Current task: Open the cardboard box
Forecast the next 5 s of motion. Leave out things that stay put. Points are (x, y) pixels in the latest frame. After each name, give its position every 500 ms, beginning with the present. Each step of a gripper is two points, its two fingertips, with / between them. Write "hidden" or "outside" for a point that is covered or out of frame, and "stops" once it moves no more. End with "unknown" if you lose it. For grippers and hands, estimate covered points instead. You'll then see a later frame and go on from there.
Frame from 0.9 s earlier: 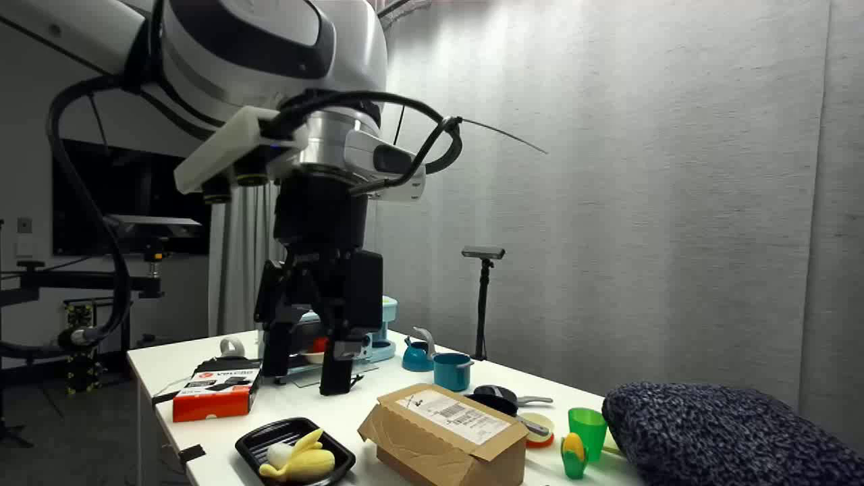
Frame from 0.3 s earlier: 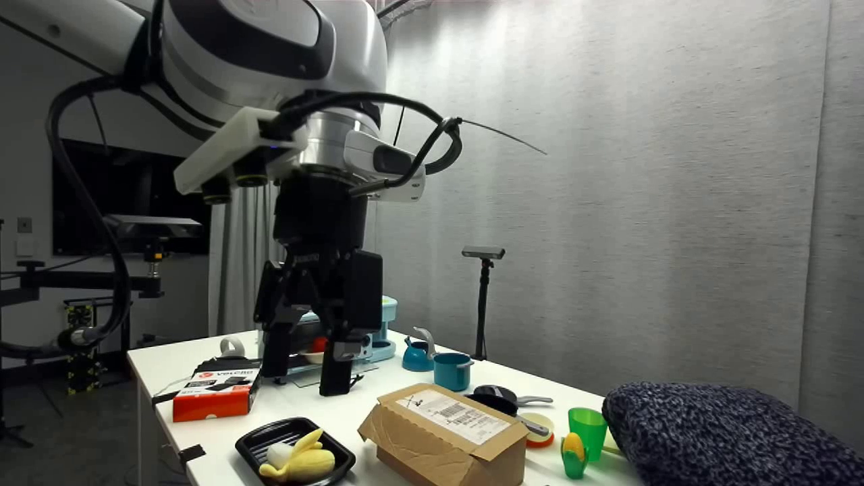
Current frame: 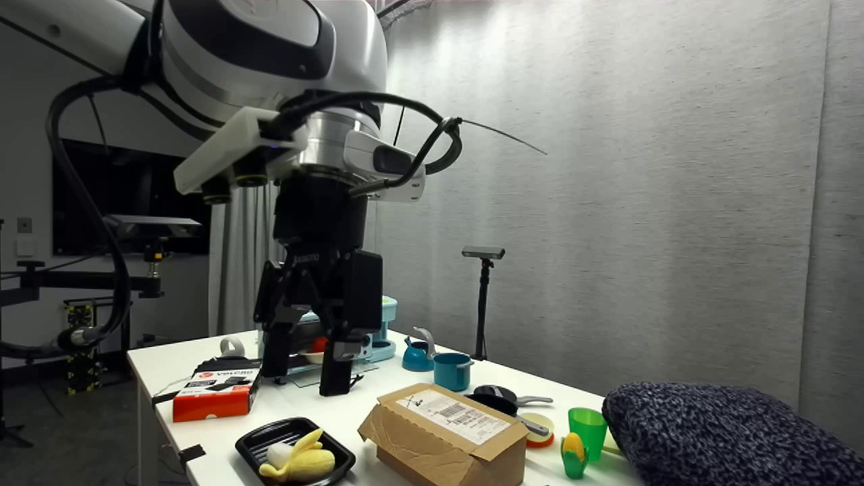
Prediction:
gripper: (334, 392)/(278, 377) (342, 405)/(293, 386) (388, 443)/(355, 418) (396, 438)/(363, 414) outside/(359, 468) outside outside/(410, 455) (424, 484)/(421, 469) (438, 447)/(438, 447) (427, 424)/(427, 424) (420, 419)/(420, 418)

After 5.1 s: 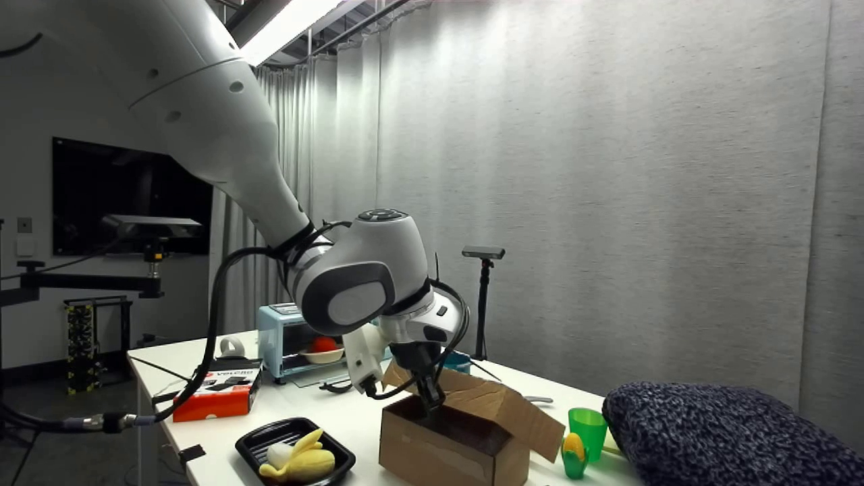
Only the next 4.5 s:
brown cardboard box: (460, 428) (470, 426) (470, 415) (471, 402) (471, 402) (471, 402) (472, 402) (474, 403) (474, 419) (475, 416)
gripper: (432, 413)/(432, 413) (462, 417)/(462, 417) (465, 375)/(465, 374) (483, 342)/(483, 341) (498, 368)/(498, 367) (474, 375)/(473, 375) (479, 369)/(479, 369) (486, 352)/(485, 352) (493, 386)/(492, 386) (495, 365)/(494, 365)

